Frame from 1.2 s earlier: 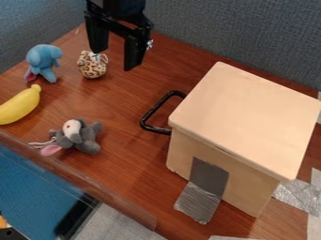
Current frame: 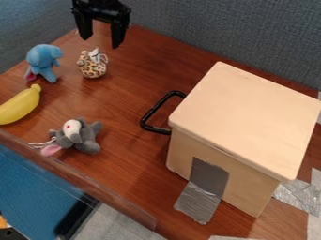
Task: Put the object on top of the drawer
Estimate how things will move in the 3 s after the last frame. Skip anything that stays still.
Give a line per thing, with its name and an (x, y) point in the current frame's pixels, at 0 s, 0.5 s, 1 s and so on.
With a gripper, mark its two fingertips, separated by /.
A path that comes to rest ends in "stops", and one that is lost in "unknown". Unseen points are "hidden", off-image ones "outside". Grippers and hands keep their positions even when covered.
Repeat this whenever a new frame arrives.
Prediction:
leopard-print plush toy: (93, 64) (92, 66) (91, 67) (90, 69) (113, 44) (173, 37) (202, 71)
black robot gripper: (86, 40)/(115, 48) (84, 48)/(110, 56) (82, 56)/(104, 64) (81, 65)/(98, 72) (102, 43)/(120, 48) (160, 32)/(182, 41) (189, 66)/(212, 77)

